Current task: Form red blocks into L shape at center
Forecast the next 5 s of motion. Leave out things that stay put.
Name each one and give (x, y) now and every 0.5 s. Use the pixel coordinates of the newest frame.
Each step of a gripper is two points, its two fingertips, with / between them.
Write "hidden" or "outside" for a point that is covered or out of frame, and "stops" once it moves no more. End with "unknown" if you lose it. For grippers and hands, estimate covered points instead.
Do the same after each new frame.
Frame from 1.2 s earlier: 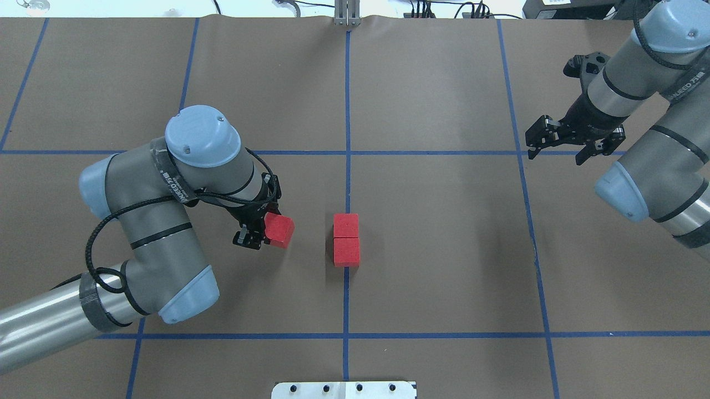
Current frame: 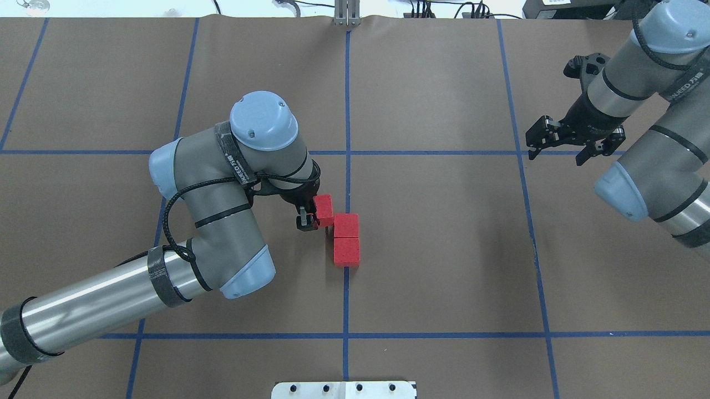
red cube block: (321, 211) (321, 211) (322, 217) (323, 225) stops
robot's left gripper: (316, 224)/(315, 201) (317, 225)/(315, 202) (318, 235)/(318, 212) (319, 239)/(319, 216) (321, 242)/(320, 219) (321, 242)/(320, 219) (319, 247)/(318, 209) (321, 246)/(320, 207) (274, 257)/(287, 213) (156, 250)/(189, 211) (29, 214)/(76, 186)
robot's right gripper: (532, 157)/(576, 162) (531, 157)/(575, 162) (531, 157)/(575, 162) (531, 157)/(575, 162) (531, 157)/(575, 162) (531, 157)/(575, 162) (531, 157)/(575, 162) (531, 157)/(575, 162) (539, 152)/(583, 157) (590, 133)/(635, 138) (688, 118)/outside

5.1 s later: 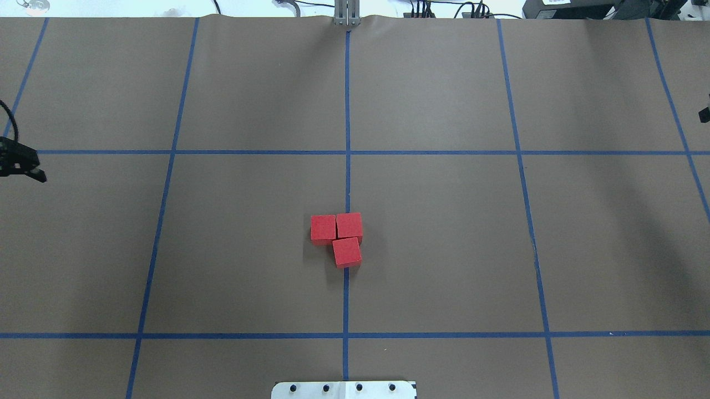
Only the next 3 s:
robot's left gripper: (1, 206)/(51, 182) outside outside outside outside outside outside
robot's right gripper: (703, 119)/outside outside outside stops

